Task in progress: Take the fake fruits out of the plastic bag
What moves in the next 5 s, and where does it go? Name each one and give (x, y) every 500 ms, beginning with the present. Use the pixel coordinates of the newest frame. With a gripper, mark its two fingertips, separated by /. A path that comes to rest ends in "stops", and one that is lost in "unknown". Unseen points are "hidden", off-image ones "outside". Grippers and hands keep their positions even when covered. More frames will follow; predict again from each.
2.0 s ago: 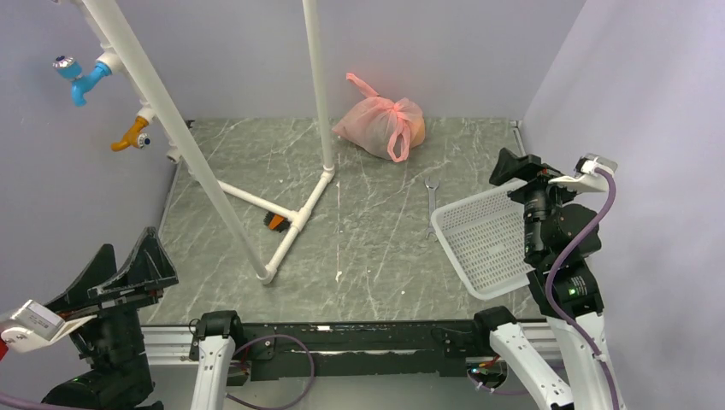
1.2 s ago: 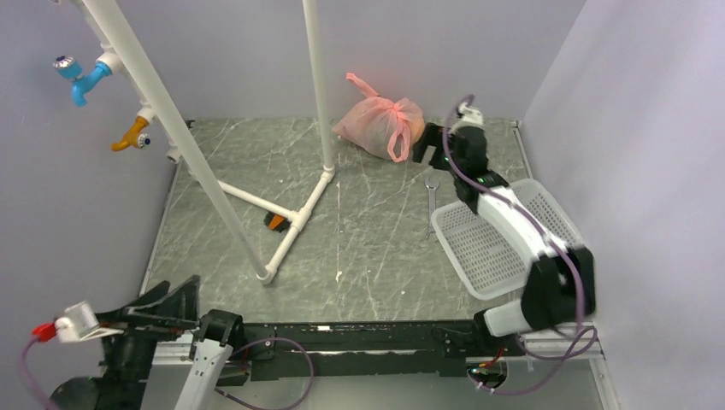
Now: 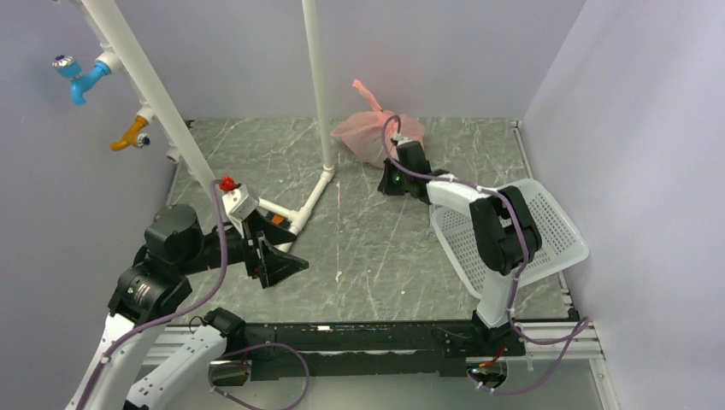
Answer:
pink plastic bag: (377, 135) (379, 169) (382, 207) (379, 206) (377, 205) (375, 219) (377, 251) (377, 255) (377, 257) stops
robot's left gripper: (296, 236)/(308, 261) (332, 219)/(348, 254) (347, 221)/(372, 244) (337, 234)/(365, 247) (338, 244)/(368, 256) (339, 241)/(371, 251) (337, 235)/(367, 242) (347, 237)/(377, 244) (365, 237)/(374, 239) (347, 236)/(347, 236) (363, 239)/(385, 246)
robot's right gripper: (378, 189)/(378, 189) (368, 233)/(369, 233) (376, 277)/(387, 271) (402, 208)/(425, 210) (390, 206)/(411, 205) (378, 226)/(379, 225) (382, 262)/(382, 262) (385, 259)/(385, 259) (386, 259)/(386, 258) (400, 262)/(400, 262) (398, 267)/(398, 267)

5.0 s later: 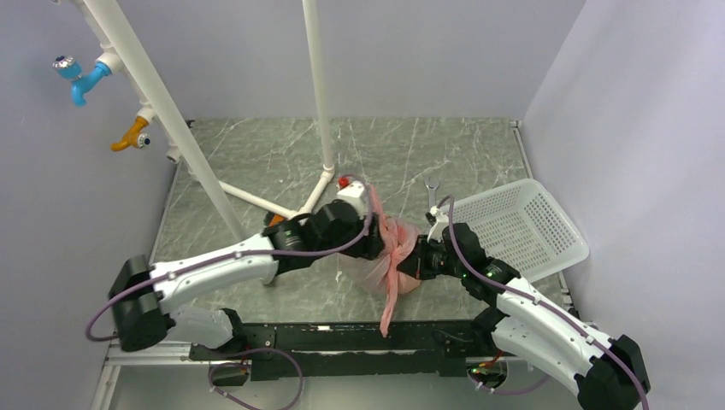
pink plastic bag: (381, 261) (382, 262) (382, 263) (379, 258) (375, 260) (374, 261) (372, 261) (370, 261) (366, 262) stops
robot's left gripper: (362, 240)/(383, 246) (377, 235)/(397, 240) (382, 244)/(382, 244) (337, 239)/(337, 239) (328, 254)/(328, 254) (331, 254)/(331, 254) (330, 254)/(330, 254) (326, 255)/(326, 255) (313, 255)/(317, 255) (333, 219)/(363, 230) (355, 234)/(377, 248)
robot's right gripper: (398, 267)/(398, 267) (398, 265)/(398, 265) (398, 266)/(399, 266) (409, 259)/(410, 259) (403, 251)/(412, 245) (370, 270)/(381, 255) (367, 267)/(383, 251) (381, 249)/(382, 248) (404, 246)/(404, 246) stops

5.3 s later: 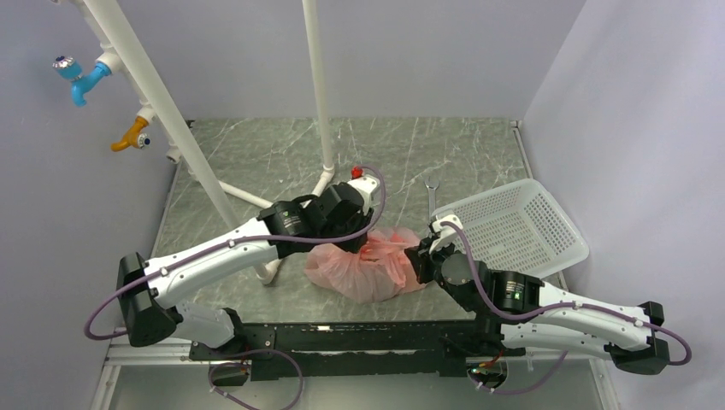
pink plastic bag: (365, 265) (365, 259) (366, 259) (368, 263) (366, 264) (365, 264) (365, 264) (360, 242) (355, 219) stops
robot's left gripper: (358, 236)/(365, 240) (315, 225)/(315, 225) (318, 234)/(318, 234) (319, 243)/(320, 243) (319, 227)/(346, 239) (344, 222)/(379, 245) (329, 241)/(344, 249) (312, 225)/(312, 225) (308, 160)/(308, 160) (318, 244)/(318, 244) (331, 254)/(331, 254)
robot's right gripper: (407, 248)/(407, 248) (425, 229)/(425, 229) (406, 235)/(433, 230) (403, 213)/(438, 211) (410, 220)/(410, 220) (407, 217)/(407, 217) (412, 219)/(412, 219) (415, 211)/(415, 211) (403, 133)/(404, 133) (411, 219)/(433, 217) (361, 245)/(387, 233)

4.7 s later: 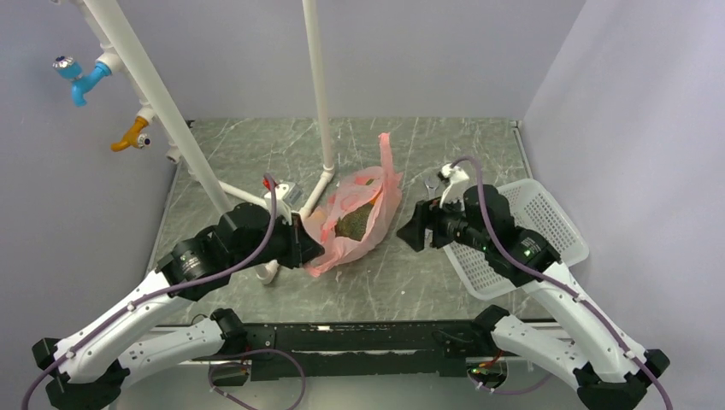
pink plastic bag: (352, 216) (353, 219) (354, 223) (356, 232) (353, 234) (352, 238) (351, 238) (351, 238) (358, 226) (351, 229) (350, 230)
round dark green fake melon: (356, 225) (358, 229) (359, 229) hidden (364, 239) (359, 242) (357, 241) (357, 241) (359, 237) hidden hidden
robot's left gripper: (324, 250)/(324, 250) (333, 255)/(333, 255) (334, 257)/(334, 257) (324, 280)/(324, 280) (317, 285)/(317, 285) (305, 290)/(305, 290) (297, 287)/(302, 288) (313, 234)/(340, 247) (309, 234)/(339, 245) (320, 221)/(351, 237) (315, 221)/(343, 241)
robot's right gripper: (396, 233)/(419, 224) (364, 224)/(395, 224) (381, 238)/(386, 238) (398, 265)/(408, 265) (360, 254)/(377, 241) (349, 299)/(357, 293) (349, 258)/(375, 245) (367, 247)/(398, 239) (389, 225)/(393, 225) (390, 236)/(390, 236) (392, 234)/(392, 234)

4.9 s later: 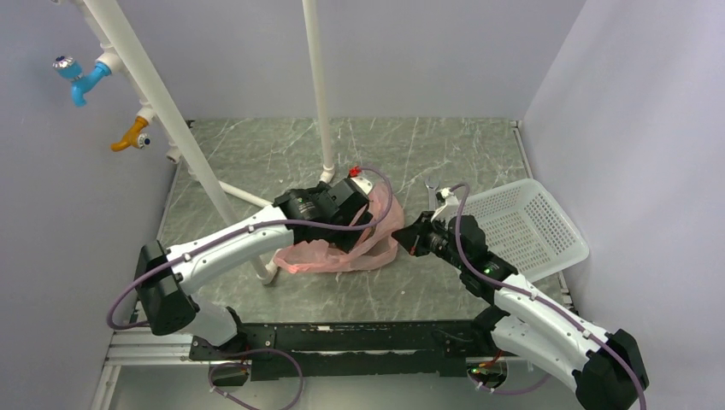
pink plastic bag: (350, 230) (350, 230) (347, 243) (346, 243) (348, 243) (349, 243) (348, 245) (347, 246) (348, 243) (350, 243) (350, 248)
round dark green fake melon: hidden (353, 238) (350, 247) (354, 249) (352, 249) (351, 249) (353, 250) (353, 250) (356, 252) stops
robot's left gripper: (317, 219)/(346, 239) (315, 213)/(315, 213) (318, 227)/(318, 227) (333, 228)/(333, 228) (331, 232)/(331, 232) (328, 232)/(328, 232) (325, 231)/(330, 234) (341, 223)/(361, 245) (380, 261)/(391, 289) (353, 322)/(353, 322) (347, 318)/(351, 326)
robot's right gripper: (393, 233)/(393, 233) (394, 238)/(395, 238) (403, 251)/(417, 252) (373, 277)/(397, 256) (375, 233)/(409, 216) (398, 244)/(431, 230) (396, 225)/(417, 219) (405, 216)/(406, 216) (400, 212)/(400, 212) (409, 167)/(409, 167) (398, 184)/(425, 181)

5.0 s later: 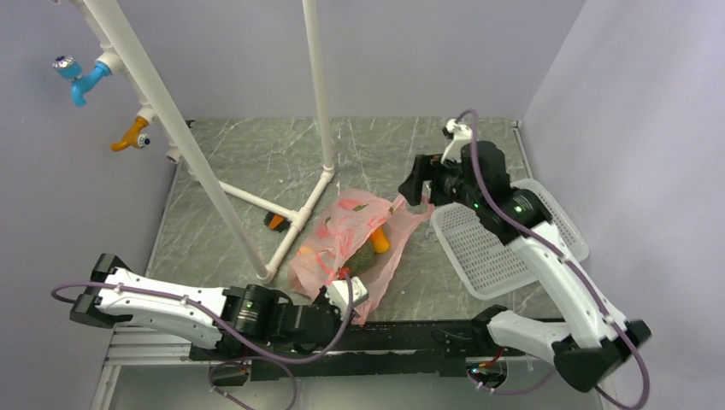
round dark green fake melon: (357, 257) (357, 257) (356, 257) (355, 258) (359, 258) (365, 256) hidden hidden hidden hidden (359, 238)
robot's left gripper: (347, 317)/(352, 325) (348, 316)/(353, 324) (347, 322)/(347, 322) (340, 325)/(340, 326) (334, 325)/(334, 325) (332, 326)/(332, 326) (335, 326)/(335, 326) stops
robot's right gripper: (400, 188)/(429, 184) (397, 254)/(415, 232) (361, 275)/(385, 253) (336, 258)/(359, 234) (336, 254)/(361, 232) (371, 274)/(398, 256) (359, 269)/(384, 252) (360, 262)/(387, 251) (359, 274)/(375, 260) (348, 280)/(355, 273) (368, 217)/(384, 213)

